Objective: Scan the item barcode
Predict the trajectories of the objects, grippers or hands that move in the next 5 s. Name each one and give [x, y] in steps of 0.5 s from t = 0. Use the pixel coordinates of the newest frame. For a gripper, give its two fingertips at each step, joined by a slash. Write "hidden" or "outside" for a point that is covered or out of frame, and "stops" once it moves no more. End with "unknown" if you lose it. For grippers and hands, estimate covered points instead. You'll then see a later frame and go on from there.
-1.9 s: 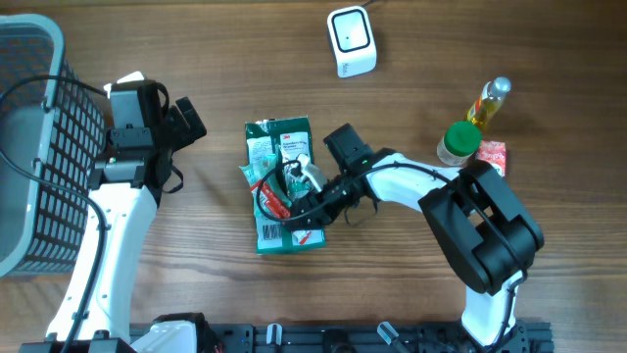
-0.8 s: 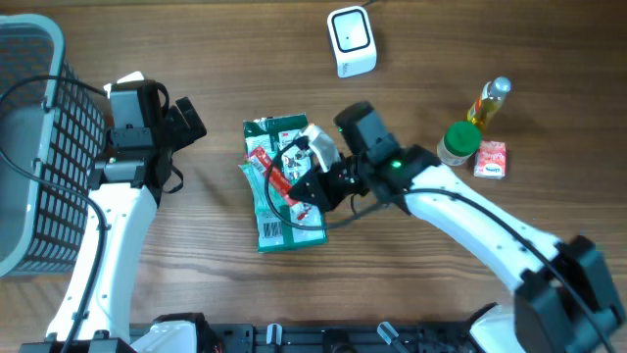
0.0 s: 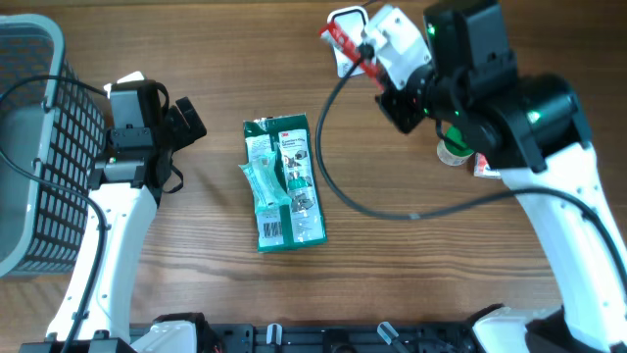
red stick sachet: [362, 62] [369, 26] [367, 32] [368, 87] [375, 166] [392, 176] [411, 176] [428, 176] stops
small mint-green packet: [265, 182] [265, 182] [265, 182] [265, 182] [265, 182] [265, 182] [265, 182] [266, 183] [274, 185] [282, 188] [284, 192]
robot's right gripper: [379, 76]/[380, 76] [381, 48]/[382, 47] [379, 42]/[380, 42] [383, 46]/[383, 46] [378, 178]/[378, 178] [381, 190]/[408, 185] [394, 180]/[394, 180] [282, 142]/[301, 133] [273, 185]/[274, 185] [279, 183]/[298, 173] [277, 185]/[277, 185]

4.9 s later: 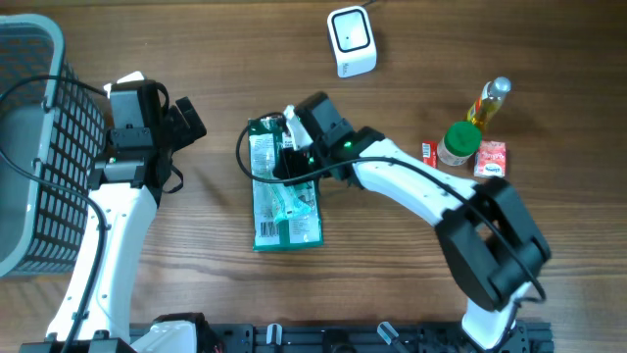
small mint-green packet: [286, 191] [280, 195] [281, 197] [282, 198] [283, 198] [285, 196] [281, 190] [273, 186] [269, 181] [285, 181] [312, 182]
robot's right gripper: [273, 169]/[273, 169] [269, 176]/[271, 175] [299, 202]/[300, 202] [266, 196]/[266, 196] [263, 211]/[265, 211] [285, 196]/[316, 199] [280, 210]/[300, 213] [274, 197]/[287, 199] [271, 188]/[287, 190] [277, 187]/[281, 187] [330, 181]/[331, 180]

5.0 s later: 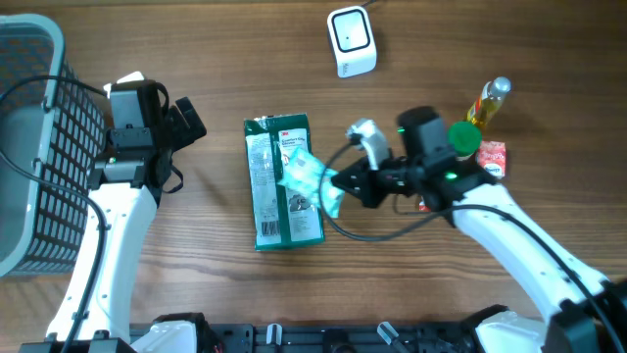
small mint-green packet: [312, 182] [328, 176] [348, 99] [368, 33] [370, 25] [373, 33] hidden [393, 171] [398, 179] stops
robot's right gripper: [330, 181]/[331, 180] [347, 188]/[348, 186] [382, 74]/[383, 72] [375, 25]/[376, 23] [375, 24]/[375, 23] [372, 40]/[372, 38] [395, 52]/[396, 51] [399, 164]/[400, 164] [372, 154]/[396, 146] [287, 178]/[312, 170] [283, 191]/[312, 181]

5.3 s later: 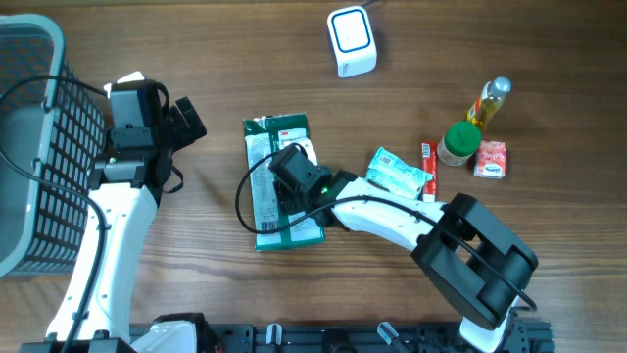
robot's left gripper: [142, 134]/[188, 112] [142, 134]/[188, 112] [142, 134]/[188, 112] [142, 134]/[188, 112] [142, 134]/[188, 112] [142, 134]/[188, 112] [142, 134]/[188, 112] [142, 134]/[188, 112] [142, 134]/[188, 112] [142, 134]/[188, 112] [204, 144]/[219, 136]
robot's right gripper: [282, 191]/[312, 181] [290, 185]/[325, 174] [294, 174]/[330, 168] [286, 165]/[322, 160] [287, 167]/[323, 161] [287, 167]/[324, 161] [287, 167]/[324, 161] [289, 168]/[327, 162] [289, 169]/[328, 163] [290, 170]/[329, 163] [298, 165]/[328, 162]

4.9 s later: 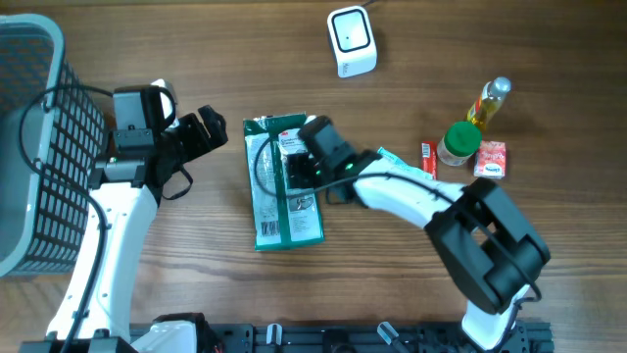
large green 3M package: [283, 182] [285, 182] [284, 183] [286, 178] [302, 122] [336, 23] [349, 4] [355, 16] [355, 24] [352, 26] [335, 86]
robot's left gripper: [178, 141]/[219, 121] [254, 183]/[254, 183] [256, 182]/[257, 182] [256, 178]/[256, 178] [179, 131]/[209, 109] stops
robot's right gripper: [288, 169]/[320, 164] [307, 170]/[333, 170] [282, 187]/[294, 188] [272, 193]/[278, 193] [302, 145]/[302, 144] [326, 25]/[326, 24] outside [335, 2]/[335, 1] outside [332, 5]/[333, 5] [332, 104]/[335, 103]

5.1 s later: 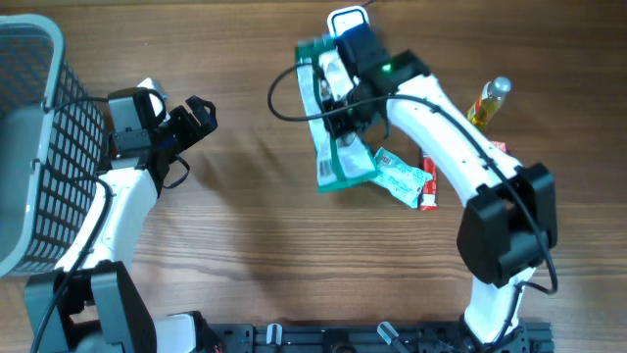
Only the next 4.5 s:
large green 3M package: [334, 113] [313, 158] stops
robot's left gripper: [178, 132]/[211, 108] [178, 132]/[211, 108] [178, 132]/[211, 108] [178, 132]/[211, 108] [178, 132]/[211, 108] [177, 132]/[211, 109] [177, 132]/[211, 109] [177, 132]/[211, 109] [177, 139]/[212, 115] [121, 146]/[170, 128]
robot's right gripper: [326, 127]/[329, 125] [323, 112]/[369, 98] [325, 108]/[372, 94] [355, 69]/[412, 47] [511, 189]/[596, 181] [456, 176]/[518, 166] [441, 185]/[494, 177] stops

